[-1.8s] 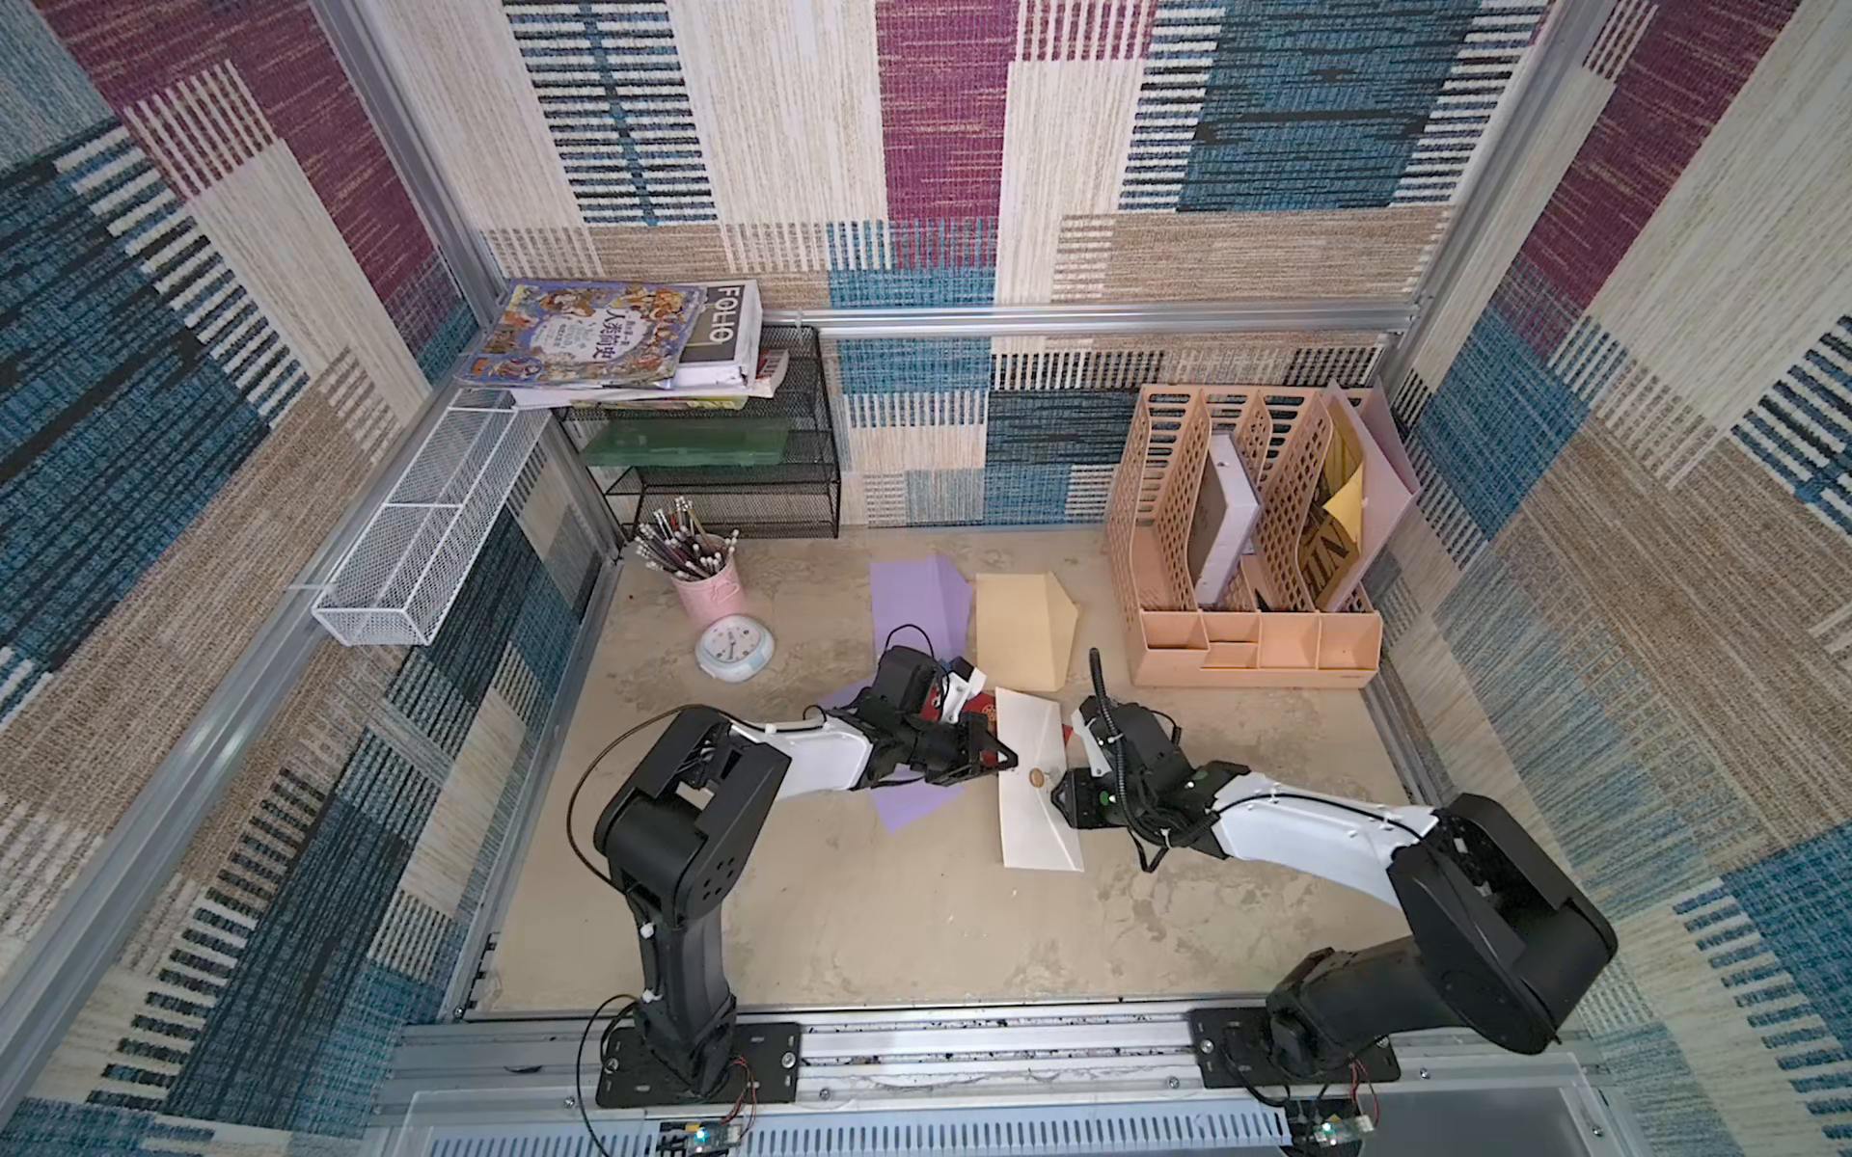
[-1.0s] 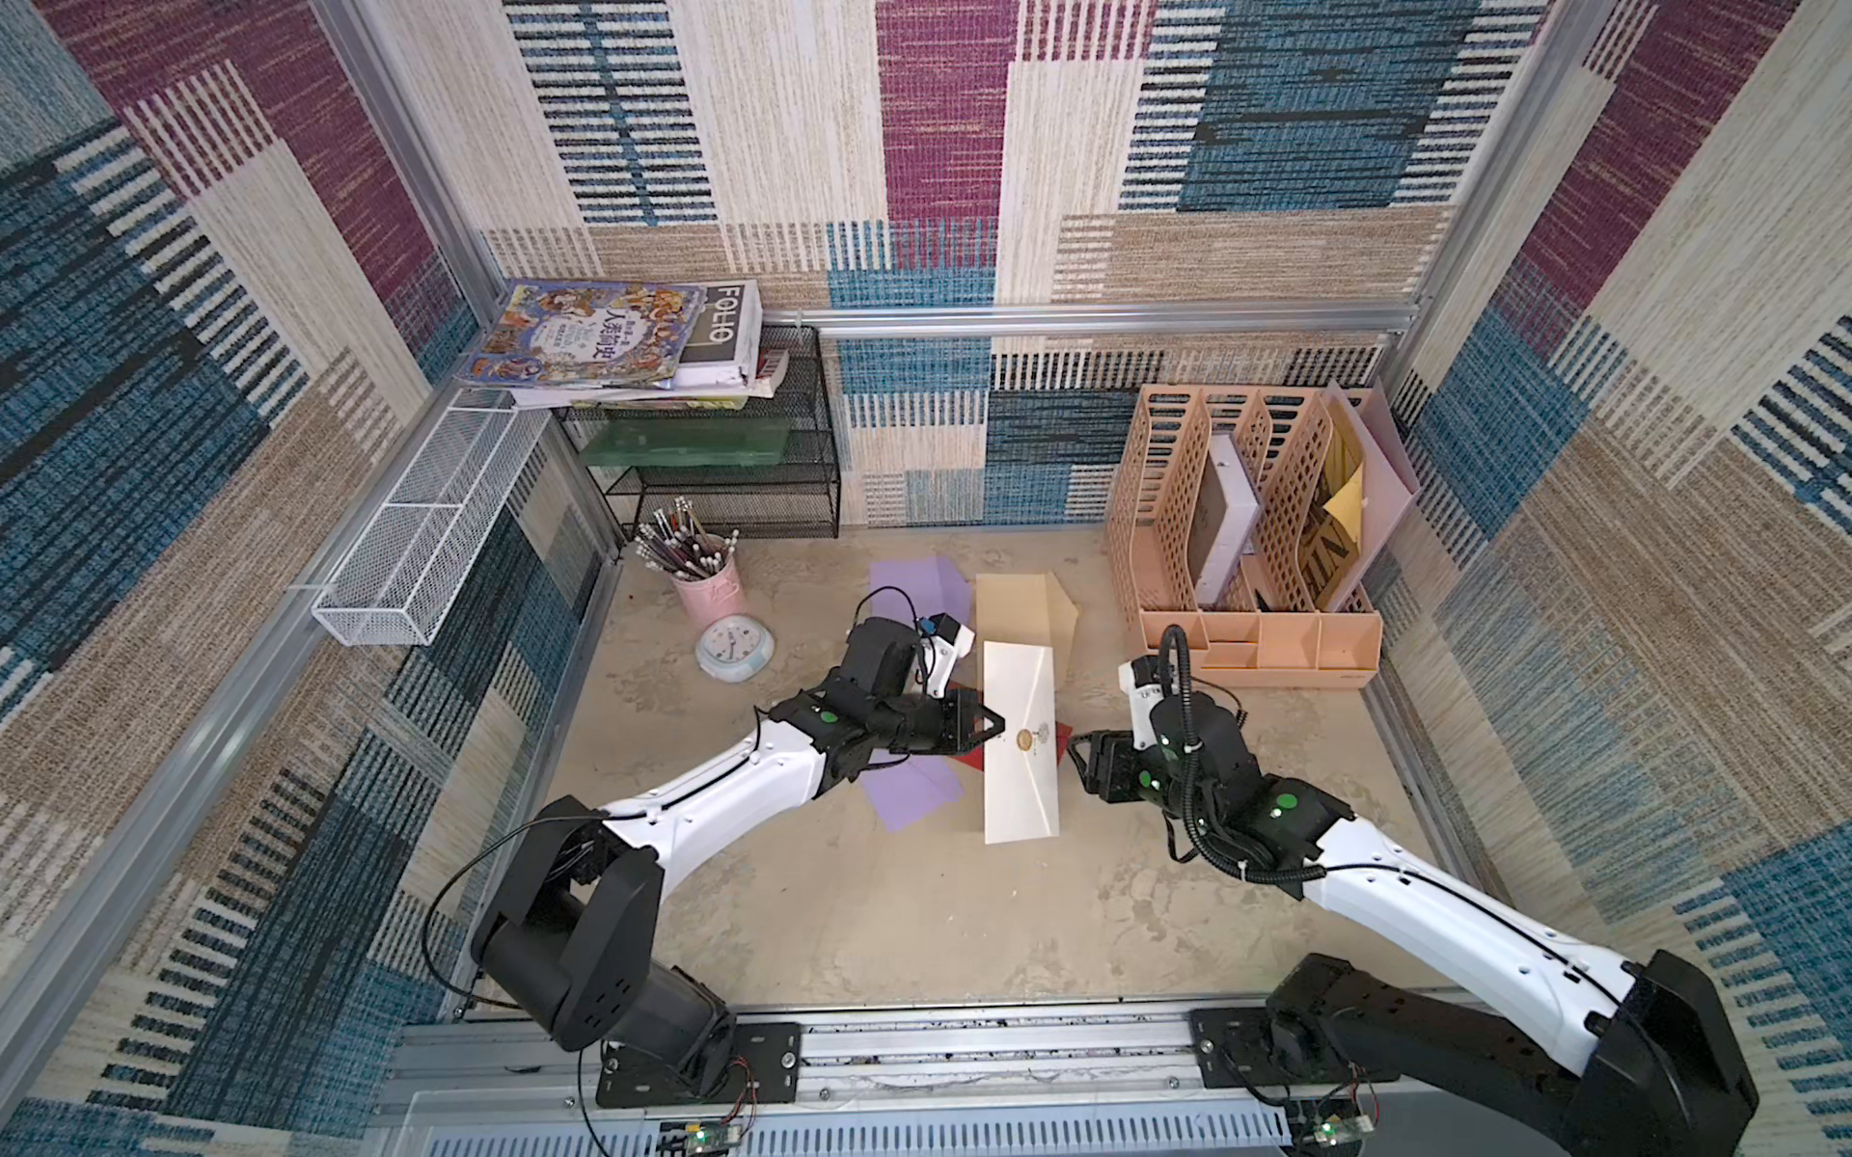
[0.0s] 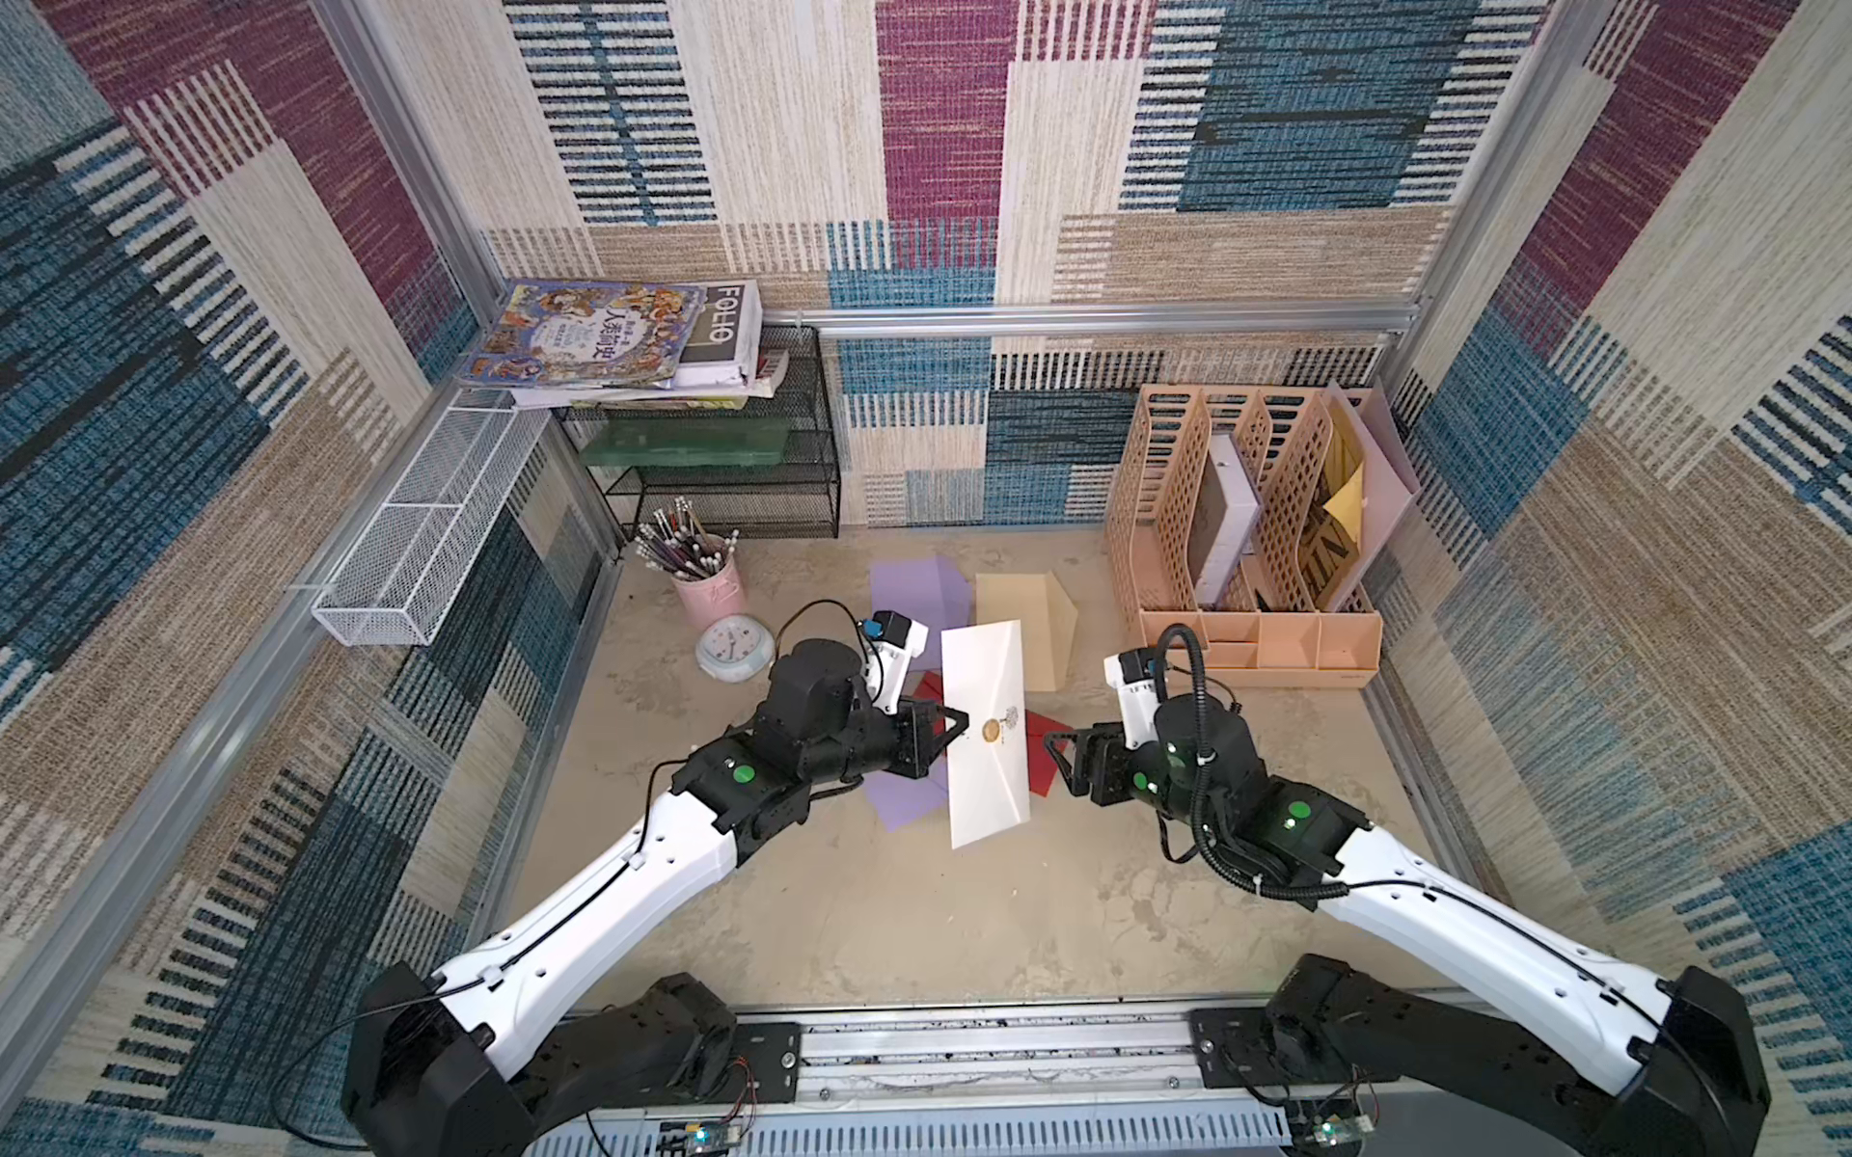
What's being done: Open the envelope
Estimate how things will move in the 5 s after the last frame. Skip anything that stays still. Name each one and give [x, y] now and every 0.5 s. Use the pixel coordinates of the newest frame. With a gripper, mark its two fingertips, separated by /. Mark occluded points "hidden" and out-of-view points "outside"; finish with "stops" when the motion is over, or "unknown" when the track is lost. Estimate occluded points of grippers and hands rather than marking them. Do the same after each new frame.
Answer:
white envelope: [987, 732] [968, 719] [952, 702] [942, 696] [945, 702] [946, 701] [946, 700] [937, 691] [926, 683] stops
robot's left gripper: [966, 719]/[968, 719] [952, 721]/[953, 722] [930, 693]/[931, 693] stops
robot's right gripper: [1046, 738]/[1091, 730] [1018, 724]/[1065, 712] [991, 743]/[1043, 720] [1004, 750]/[1058, 722] [1004, 760]/[1055, 727] [985, 750]/[1033, 713] [965, 741]/[1012, 703] [962, 721]/[1011, 688] [959, 709]/[1011, 681] [950, 713]/[1001, 683] [945, 707]/[996, 676]

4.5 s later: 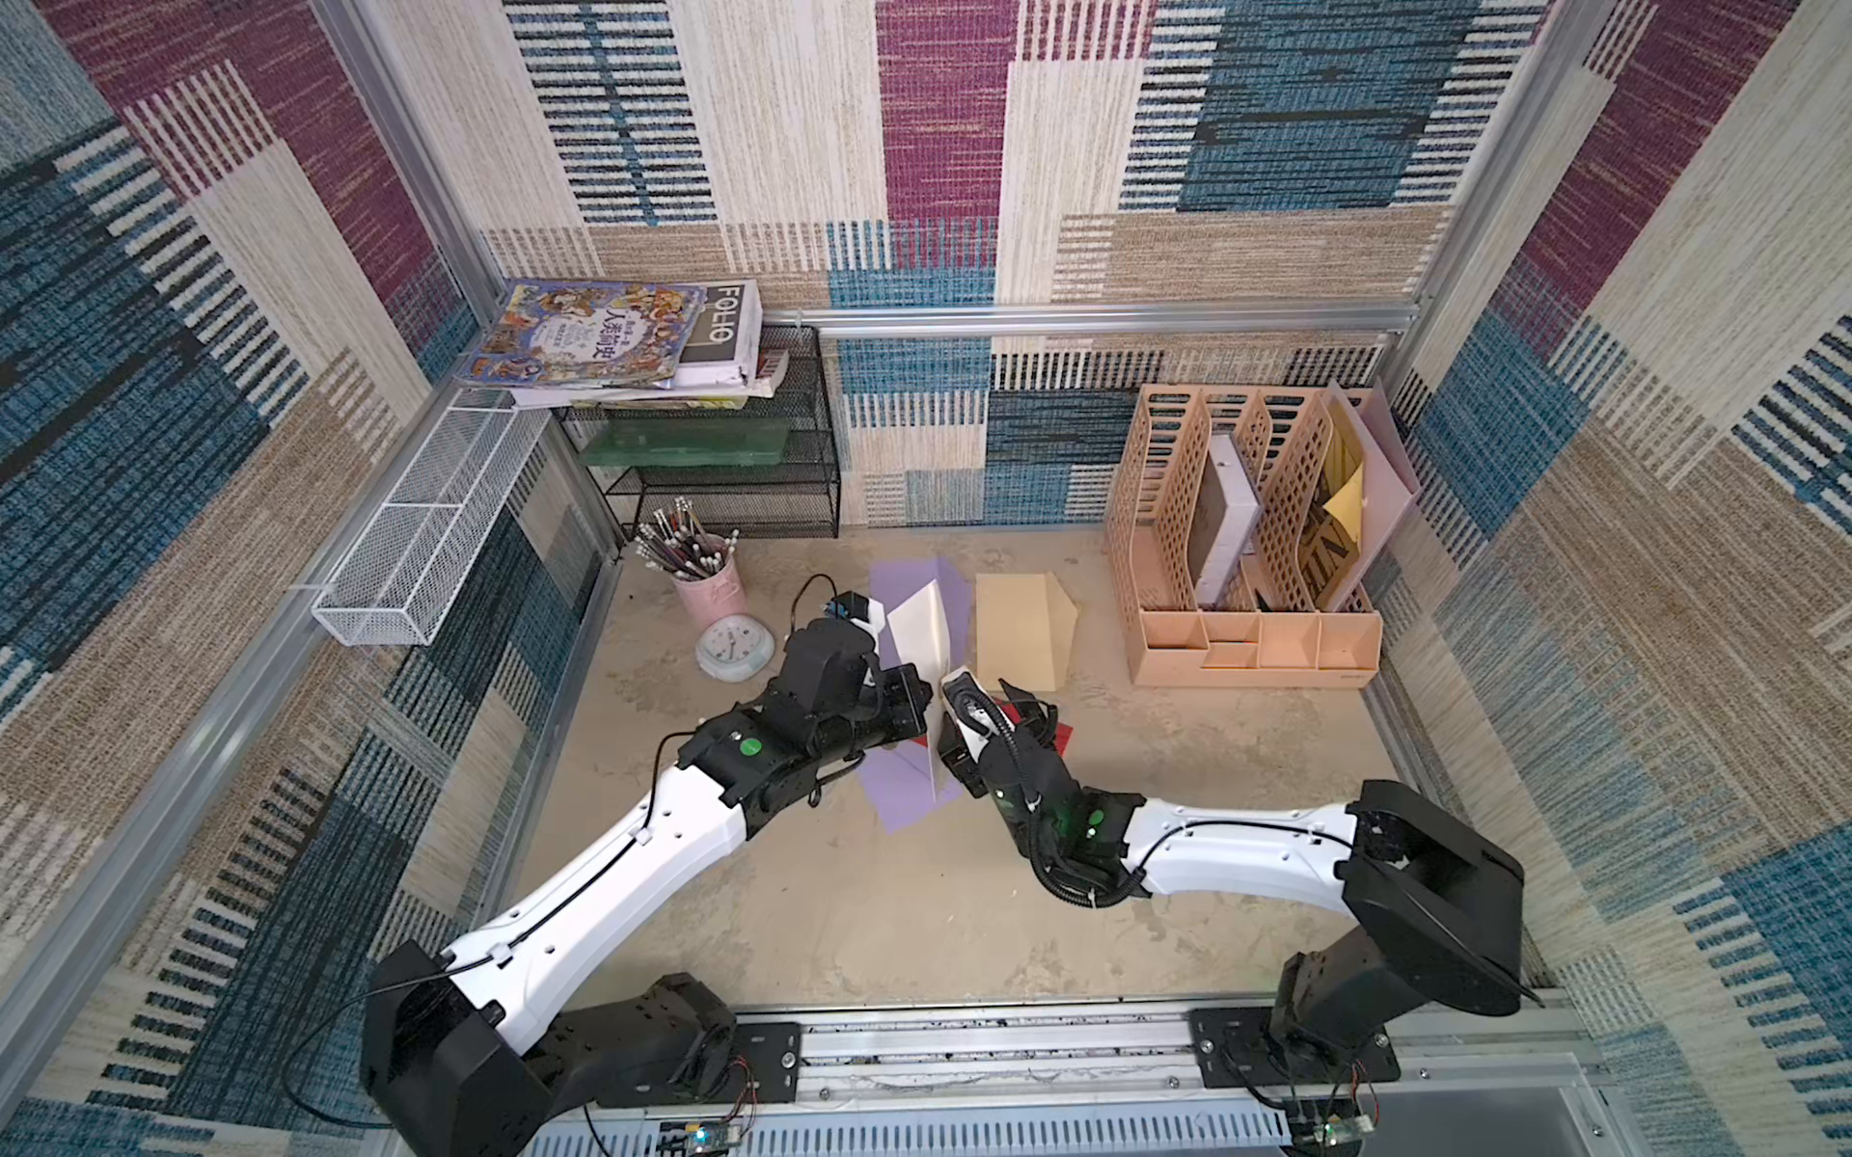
robot's left gripper: [930, 690]/[932, 690] [931, 690]/[932, 690] [929, 689]/[931, 688] [929, 688]/[931, 688] [931, 682]/[933, 682] [932, 685]/[933, 684] [928, 687]/[929, 687] [919, 689]/[921, 689] [906, 688]/[908, 688] [868, 691]/[915, 681] [871, 695]/[918, 684]
robot's right gripper: [950, 713]/[1001, 683] [945, 707]/[996, 676] [947, 699]/[994, 671] [950, 697]/[983, 677] [954, 692]/[968, 683] [962, 687]/[964, 686] [969, 686]/[970, 685] [985, 680]/[986, 679] [986, 689]/[986, 688] [982, 698]/[983, 697] [974, 707]/[974, 706]

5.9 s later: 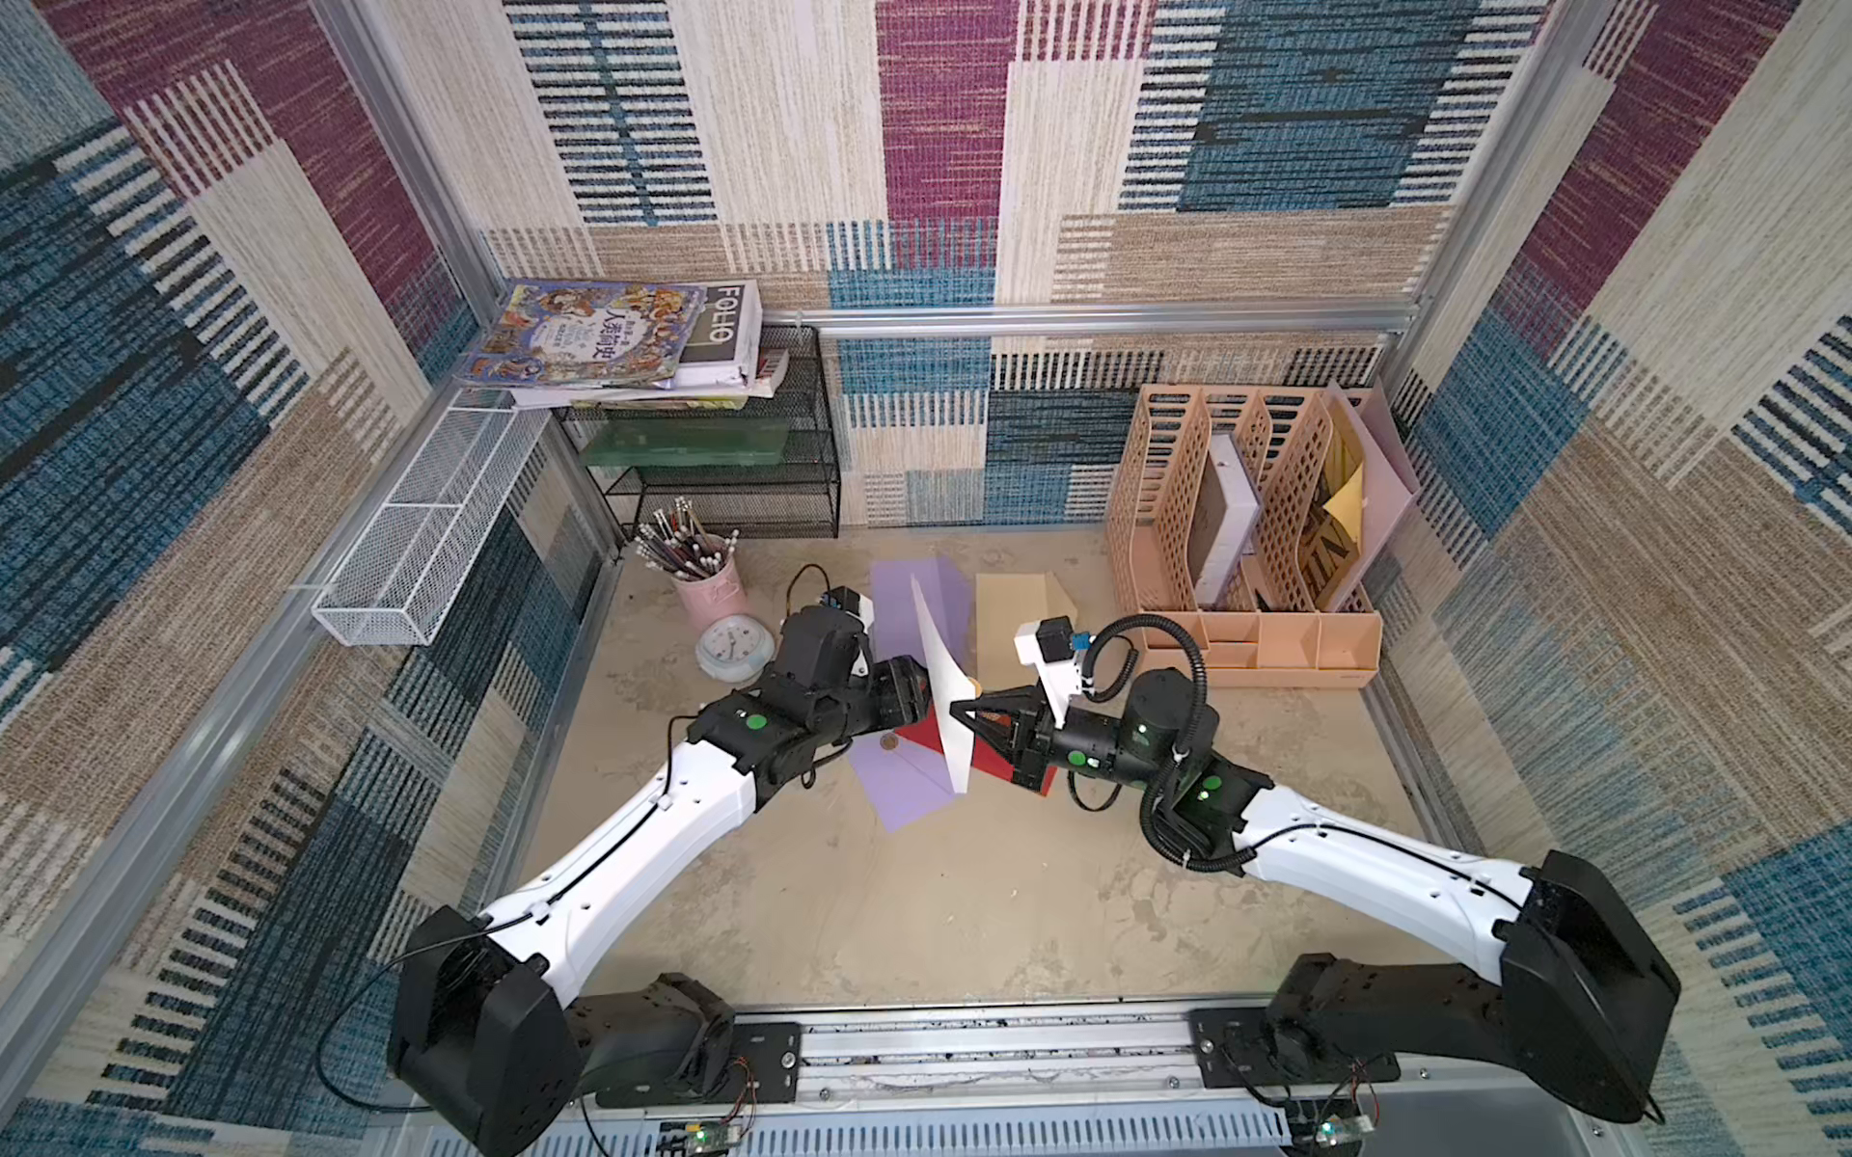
white envelope: [943, 686] [935, 665] [932, 645] [949, 636] [932, 671] [810, 735] [764, 769] [750, 789] [745, 801] stops
robot's left gripper: [890, 690]/[934, 679] [881, 685]/[926, 673] [835, 680]/[884, 667] [791, 693]/[847, 680] [772, 695]/[831, 681] [769, 693]/[830, 679] [768, 700]/[829, 686] [769, 706]/[828, 692] [765, 710]/[824, 696] stops
robot's right gripper: [951, 707]/[952, 706] [968, 690]/[969, 689] [990, 660]/[990, 659] [1000, 650]/[1001, 650] [983, 676]/[984, 676] [867, 723]/[867, 723] [817, 752]/[817, 752] [801, 772]/[802, 772] [793, 782]/[795, 784] [778, 784]/[798, 797] [778, 783]/[807, 797]

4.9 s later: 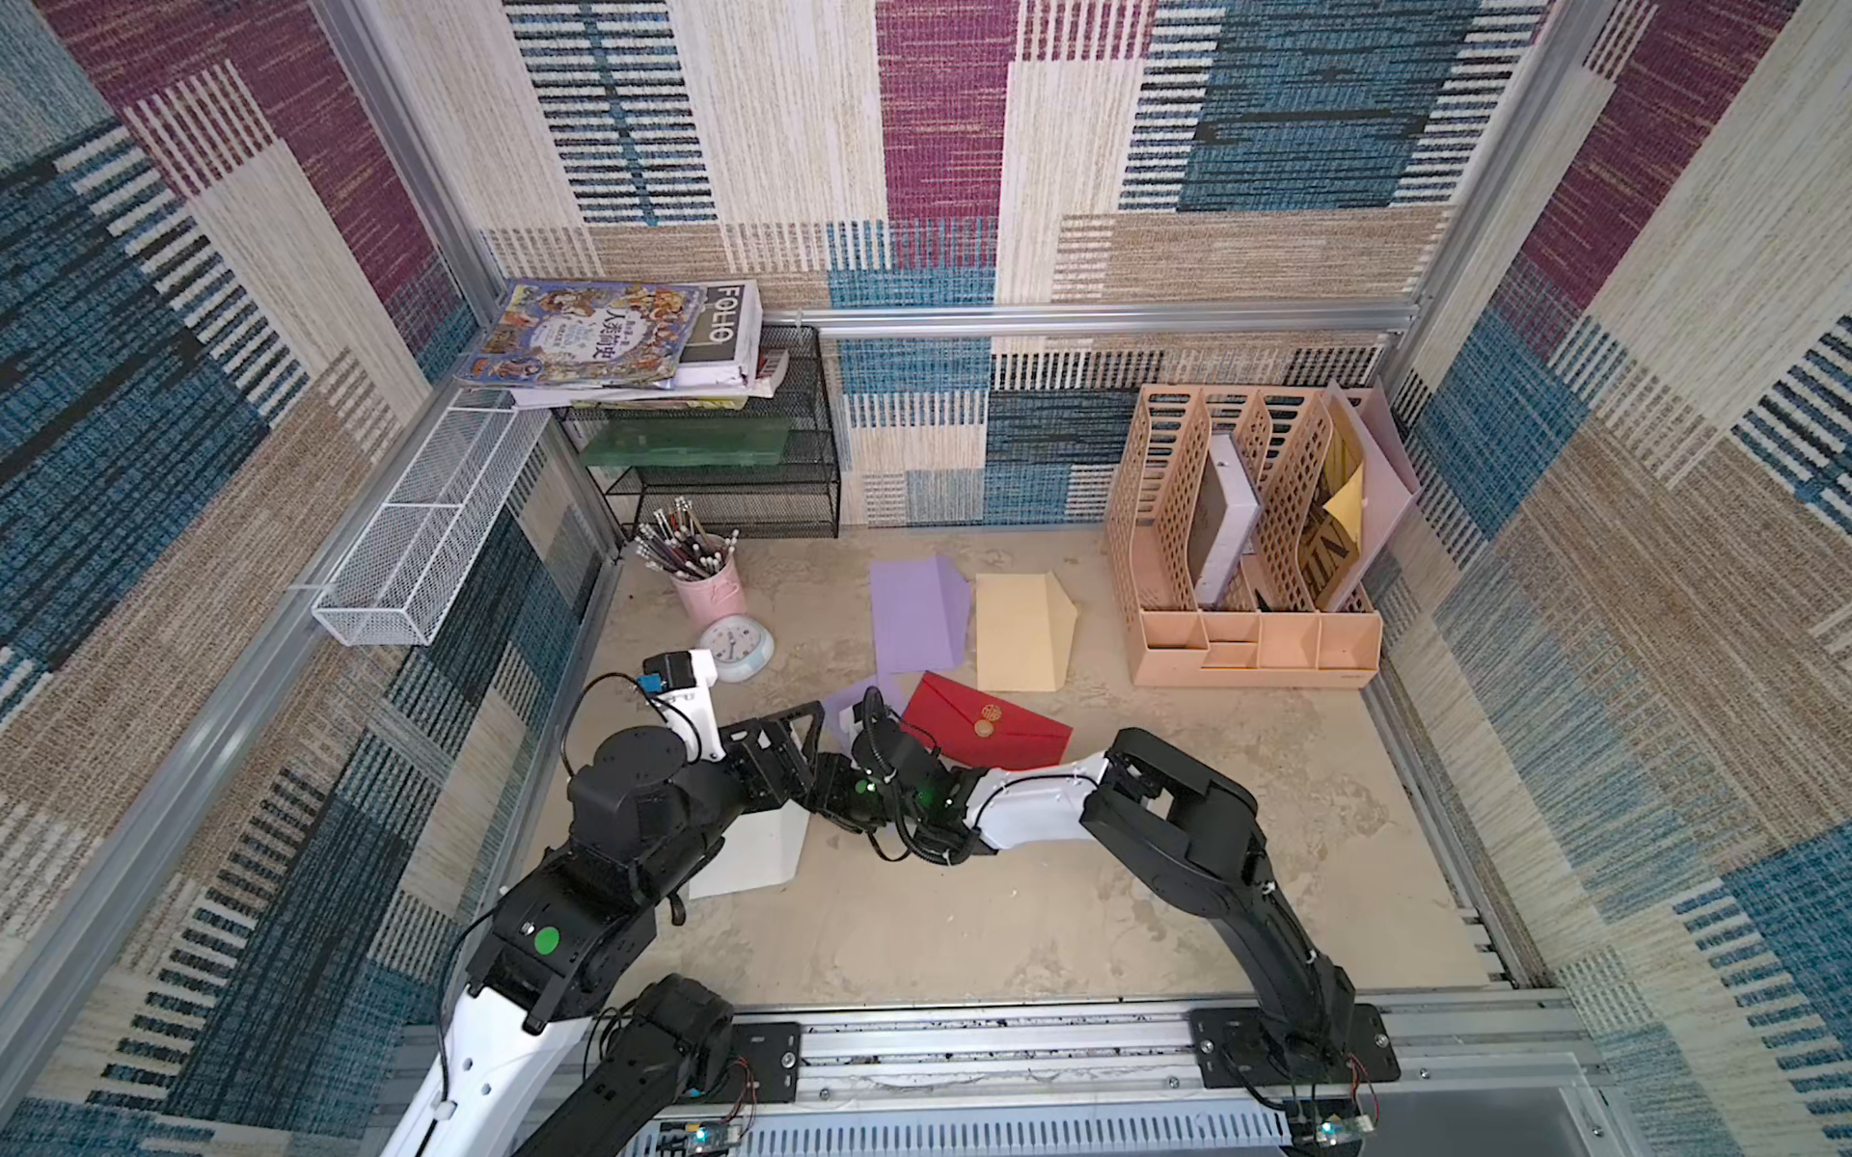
red envelope: [984, 735] [984, 735] [984, 735] [988, 737] [995, 742] [1018, 782] [1035, 810] stops
robot's left gripper: [761, 720]/[819, 706] [762, 722]/[821, 707] [771, 721]/[830, 705] [816, 709]/[873, 693] [829, 706]/[884, 689] [841, 712]/[895, 696] [879, 728]/[925, 710] [918, 779]/[961, 760] [946, 809]/[985, 786] [965, 807]/[1003, 782] [977, 801]/[1014, 775]
robot's right gripper: [779, 783]/[805, 797] [787, 785]/[826, 799] [823, 767]/[864, 780] [957, 695]/[996, 706] [987, 728]/[1025, 739] [1017, 774]/[1054, 786] [1040, 800]/[1081, 814] [1072, 751]/[1114, 764] [1053, 782]/[1091, 790] [1054, 797]/[1091, 805] [1036, 788]/[1069, 795]

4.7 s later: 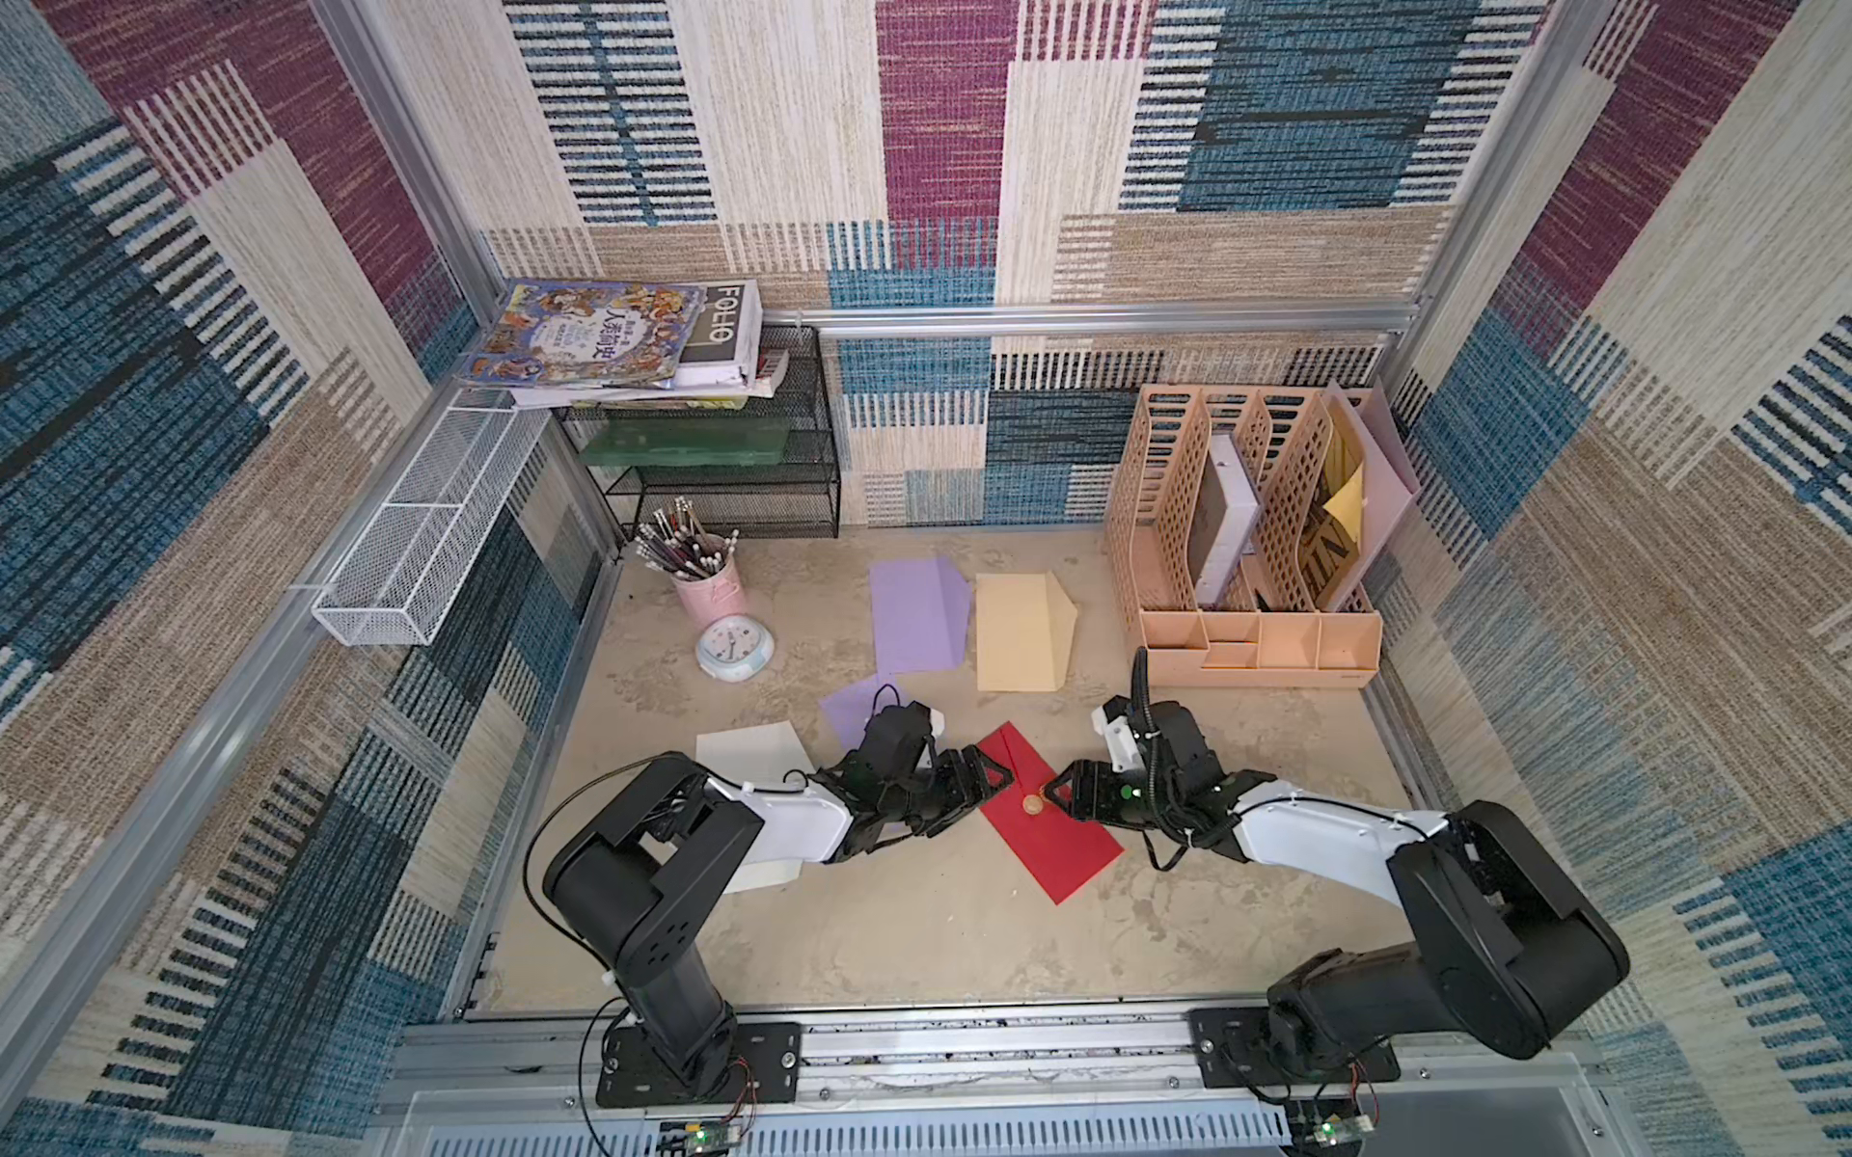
red envelope: [1036, 813] [1022, 810] [1016, 814] [1013, 816] [1026, 810] [1035, 810] [1032, 804] [1044, 742] [1039, 700] stops
robot's left gripper: [974, 804]/[1011, 779] [980, 796]/[1018, 771] [978, 797]/[1017, 774] [960, 791]/[1003, 773] [971, 802]/[1011, 781] [980, 796]/[1018, 775] [976, 800]/[1014, 778] [944, 717]/[985, 712] [932, 683]/[972, 694] [955, 668]/[979, 682] [974, 656]/[992, 671]
robot's right gripper: [1047, 793]/[1083, 801] [1028, 794]/[1061, 800] [1028, 806]/[1058, 814] [1035, 786]/[1067, 796] [1007, 733]/[1028, 741] [1011, 755]/[1027, 762] [1023, 758]/[1023, 758] [1040, 690]/[1040, 690] [1048, 637]/[1048, 637] stops

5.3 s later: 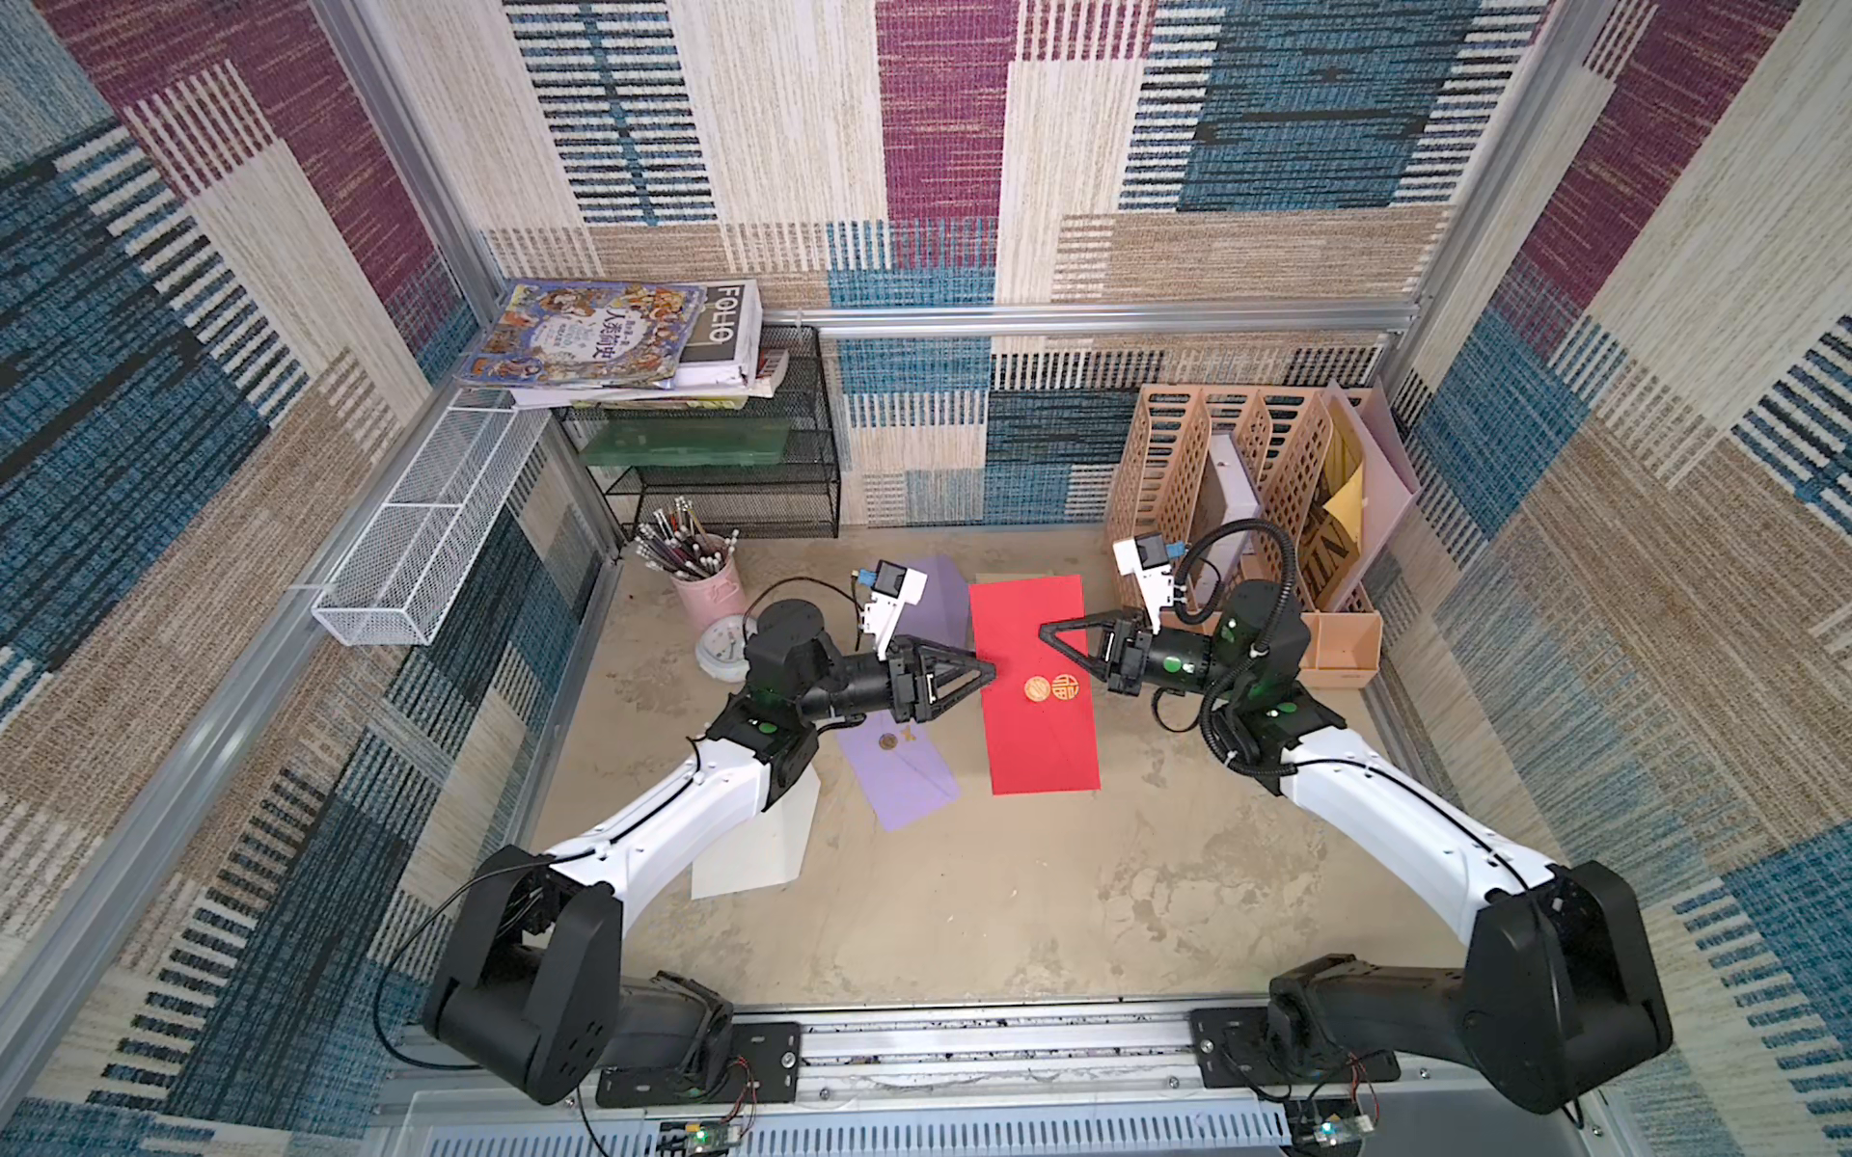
red envelope: [1036, 686] [1022, 680] [1021, 682] [1017, 693] [1013, 696] [1012, 697] [1009, 697] [1007, 689] [1005, 690] [985, 705] [952, 720]
robot's left gripper: [978, 659]/[992, 672] [982, 664]/[990, 672] [983, 665]/[988, 669] [982, 662]/[985, 664] [982, 662]/[983, 663] [982, 664]/[982, 664] [979, 668]/[979, 669] [979, 660]/[980, 660] [980, 658]/[980, 658] [965, 674]/[966, 674] [924, 692]/[925, 692]
robot's right gripper: [1042, 629]/[1042, 629] [1032, 620]/[1032, 620] [1027, 623]/[1027, 623] [1022, 636]/[1022, 636] [1021, 637]/[1021, 637] [1019, 636]/[1019, 636] [1013, 643]/[1020, 636] [1023, 641]/[1038, 635] [1051, 655]/[1081, 650] [1022, 703]/[1065, 690] [1017, 689]/[1071, 677]

